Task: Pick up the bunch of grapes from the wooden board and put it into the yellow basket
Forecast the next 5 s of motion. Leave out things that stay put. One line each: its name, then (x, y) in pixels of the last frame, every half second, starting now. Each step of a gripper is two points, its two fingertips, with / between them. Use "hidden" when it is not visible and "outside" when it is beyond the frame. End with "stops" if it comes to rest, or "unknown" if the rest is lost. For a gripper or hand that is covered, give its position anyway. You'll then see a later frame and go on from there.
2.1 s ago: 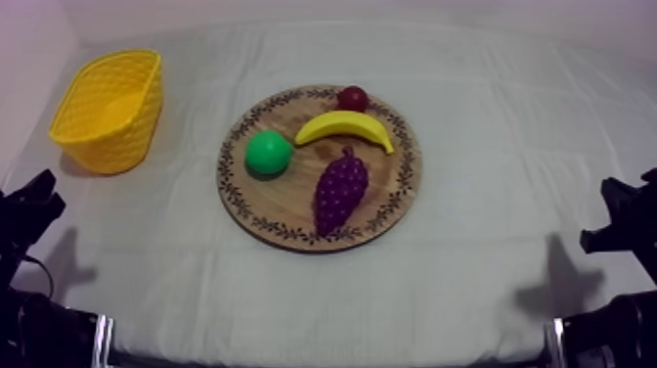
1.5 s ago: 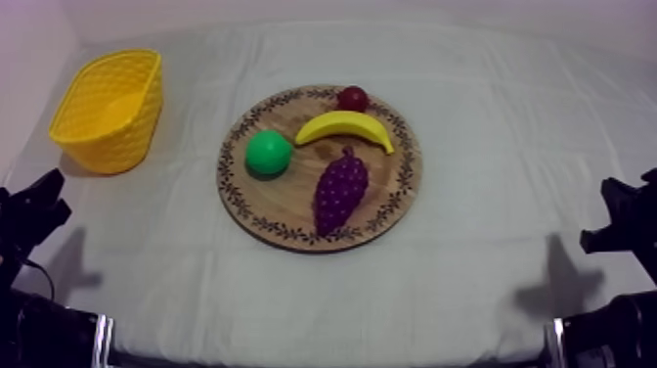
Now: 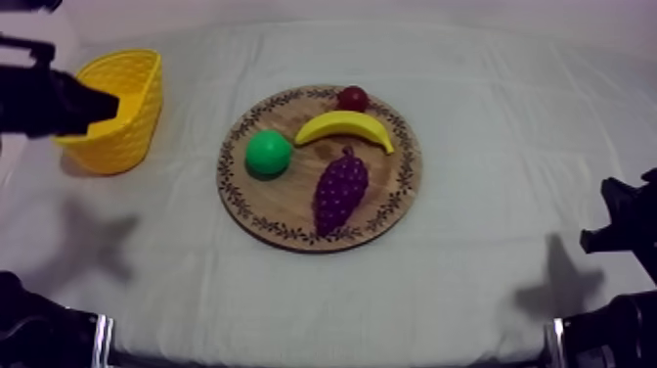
purple bunch of grapes: (341, 191) (341, 191) (341, 191) (341, 191) (341, 191) (341, 191) (341, 191) (341, 191) (341, 191) (344, 183) (344, 146)
robot's left gripper: (111, 113)/(111, 113) (201, 90)/(201, 90) (305, 141)/(305, 141) (328, 147)/(341, 152) (311, 138)/(385, 165) (291, 158)/(367, 188) (296, 173)/(363, 205) (308, 174)/(371, 206) (310, 184)/(357, 206) (311, 180)/(355, 201) (327, 129)/(380, 151)

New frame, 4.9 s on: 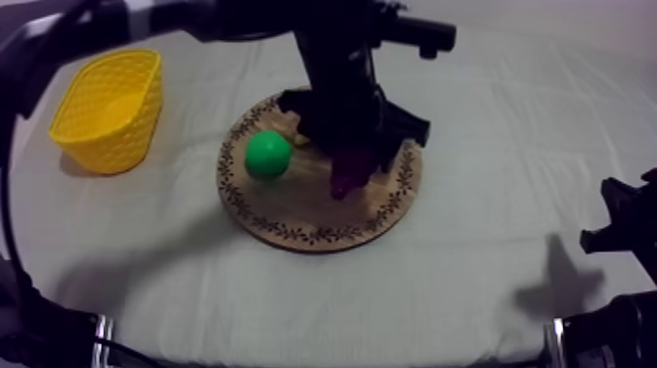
purple bunch of grapes: (355, 154) (299, 113) (243, 72) (187, 41) (132, 51) (77, 61) (99, 89) (116, 111) (118, 108) (115, 110) (108, 115)
robot's left gripper: (324, 144)/(374, 166) (318, 90)/(377, 110) (258, 70)/(313, 82) (155, 42)/(201, 42) (69, 47)/(110, 38) (60, 70)/(99, 61) (82, 100)/(120, 94) (87, 115)/(132, 107) (81, 102)/(123, 94) (72, 81)/(92, 76) (52, 98)/(62, 96)

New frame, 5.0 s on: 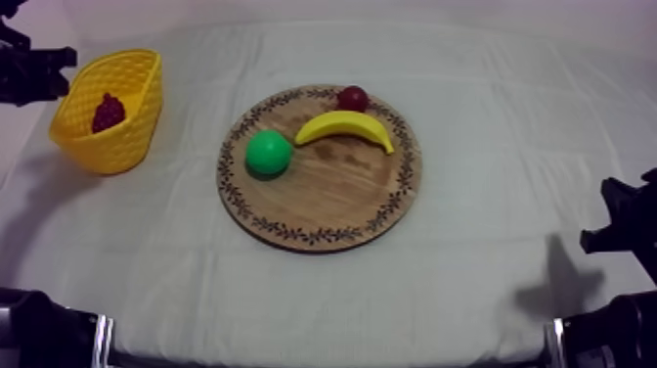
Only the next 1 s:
robot's left gripper: (52, 98)/(62, 96) (59, 152)/(59, 152) (78, 206)/(78, 206)

